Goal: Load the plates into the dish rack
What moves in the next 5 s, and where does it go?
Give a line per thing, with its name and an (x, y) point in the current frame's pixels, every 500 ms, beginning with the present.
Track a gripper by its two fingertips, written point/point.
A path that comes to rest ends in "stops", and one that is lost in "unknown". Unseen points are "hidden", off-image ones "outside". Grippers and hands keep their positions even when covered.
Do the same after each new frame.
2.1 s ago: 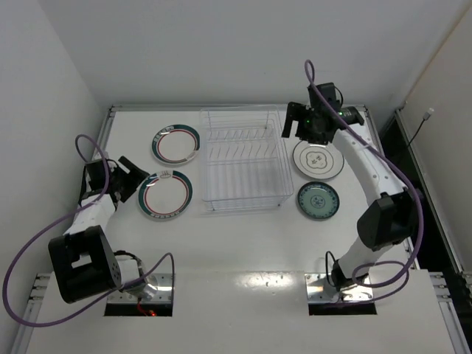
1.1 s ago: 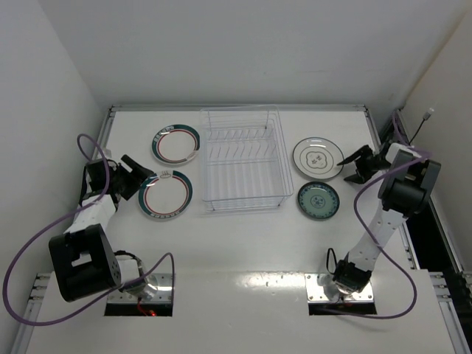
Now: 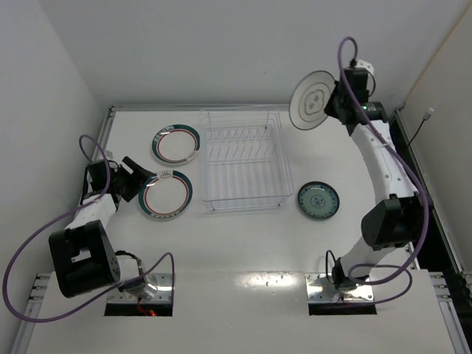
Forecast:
white plate with thin dark rim: (313, 100) (284, 120) (276, 124) (270, 130) stops
small blue-green patterned plate: (318, 201) (318, 201) (318, 201) (318, 201) (318, 201) (318, 201) (315, 200) (319, 184) (305, 137) (271, 85) (261, 118)
robot's left gripper: (143, 186)/(154, 174) (144, 187)/(154, 175) (144, 187)/(154, 175) (144, 187)/(154, 175) (144, 187)/(154, 175) (145, 188)/(155, 176) (145, 188)/(155, 176) (145, 188)/(155, 176) (145, 188)/(155, 176) (145, 189)/(155, 177) (159, 194)/(170, 183)
robot's right gripper: (332, 107)/(332, 107) (302, 114)/(302, 114) (288, 120)/(288, 120) (281, 128)/(281, 128) (284, 130)/(297, 131) (335, 194)/(340, 201) (324, 209)/(328, 217) (320, 210)/(321, 210) (341, 129)/(341, 129) (289, 95)/(289, 95) (274, 122)/(275, 122)

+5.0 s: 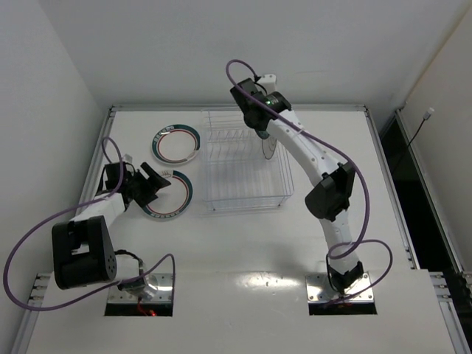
small blue-green patterned plate: (261, 119) hidden hidden hidden hidden hidden (239, 127) (239, 127) (240, 127) (240, 125) (245, 123)
robot's right gripper: (274, 123)/(274, 123) (276, 129)/(276, 129) (268, 138)/(268, 138) (260, 147)/(260, 147) (251, 148)/(260, 148) (247, 146)/(254, 140) (237, 132)/(241, 124) (233, 136)/(236, 128) (233, 135)/(236, 127) (236, 132)/(239, 125) (238, 128)/(240, 124)

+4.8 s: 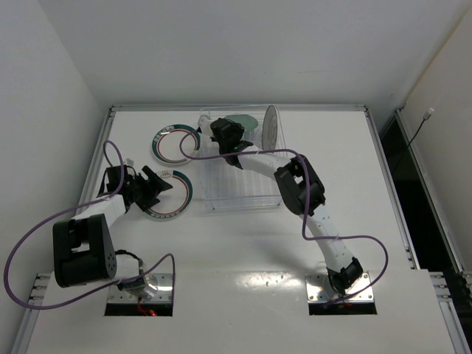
small blue-green patterned plate: (240, 124) (253, 121) (258, 106) (274, 117) (273, 123) (270, 123) (267, 123) (268, 123) (273, 120) (274, 122) (275, 124)
robot's right gripper: (236, 129)/(239, 125) (247, 119)/(250, 117) (258, 96)/(258, 96) (275, 100)/(275, 100) (276, 114)/(276, 114) (273, 114)/(273, 114) (267, 106)/(267, 106) (270, 105)/(270, 105) (273, 101)/(273, 101) (274, 107)/(274, 107) (277, 109)/(277, 109)

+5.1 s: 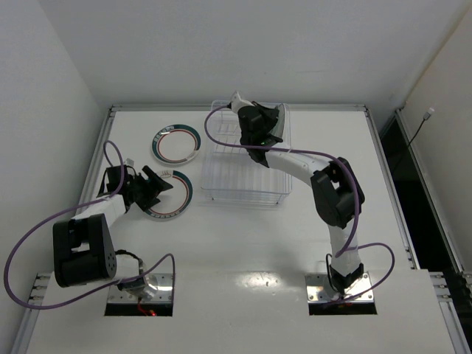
small blue-green patterned plate: (275, 125) (275, 125) (276, 122) (275, 126) (269, 133) (270, 135) (270, 135) hidden hidden (269, 136) (269, 136)
white plate with green and red rim: (165, 195) (165, 195) (165, 195) (165, 195) (165, 195) (165, 195) (165, 195) (165, 195) (169, 194) (161, 174) (167, 153)
robot's left gripper: (162, 198)/(172, 187) (162, 198)/(172, 187) (162, 198)/(172, 187) (162, 198)/(172, 187) (162, 198)/(172, 187) (155, 198)/(166, 186) (125, 205)/(138, 187) (147, 225)/(154, 213) (153, 212)/(153, 212) (140, 183)/(140, 183) (144, 164)/(144, 164)
robot's right gripper: (277, 109)/(277, 109) (276, 108)/(276, 108) (277, 104)/(277, 104) (277, 110)/(277, 110) (271, 124)/(271, 123) (254, 125)/(266, 117) (232, 143)/(254, 136) (234, 151)/(255, 145) (242, 154)/(263, 149) (232, 164)/(247, 159) (216, 167)/(222, 169)

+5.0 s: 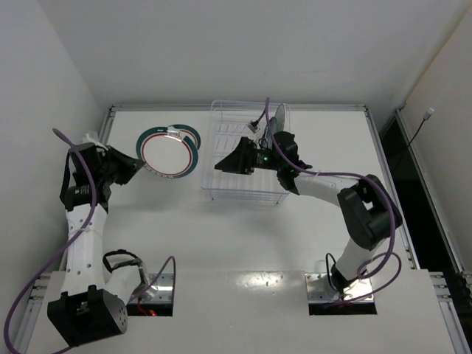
white plate with green and red rim: (167, 153) (180, 153) (188, 150) (219, 105) (259, 110) (269, 121) (264, 127) stops
robot's left gripper: (144, 162)/(144, 162) (154, 161)/(154, 161) (163, 161)/(163, 161) (149, 169)/(161, 156) (130, 185)/(147, 169) (130, 194)/(148, 178) (131, 194)/(149, 179) (134, 190)/(150, 173) (157, 188)/(167, 170) (160, 176)/(167, 160) (165, 159)/(165, 159)
robot's right gripper: (216, 167)/(222, 169) (209, 160)/(211, 166) (208, 158)/(208, 158) (230, 116)/(230, 116) (281, 118)/(281, 118) (280, 116)/(280, 116) (269, 124)/(269, 124) (247, 134)/(257, 136) (246, 137)/(258, 138) (255, 144)/(267, 144) (268, 148)/(281, 148)

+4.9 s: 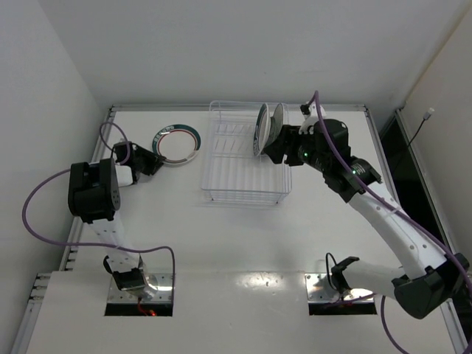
white plate with green and red rim: (176, 145) (174, 144) (168, 109) (203, 133) (238, 135) (267, 115) (259, 125) (256, 123) (254, 126) (252, 128) (251, 129)
robot's left gripper: (164, 161)/(165, 158) (158, 153)/(158, 153) (144, 124)/(144, 124) (190, 156)/(190, 156) (187, 157)/(196, 150) (161, 172)/(176, 163) (161, 181)/(176, 173) stops
robot's right gripper: (266, 149)/(279, 149) (268, 150)/(281, 150) (244, 158)/(256, 157) (234, 149)/(241, 150) (248, 147)/(248, 147) (278, 116)/(279, 116) (268, 123)/(269, 123) (267, 117)/(268, 117) (261, 123)/(262, 123) (253, 128)/(258, 128) (255, 117)/(271, 117)

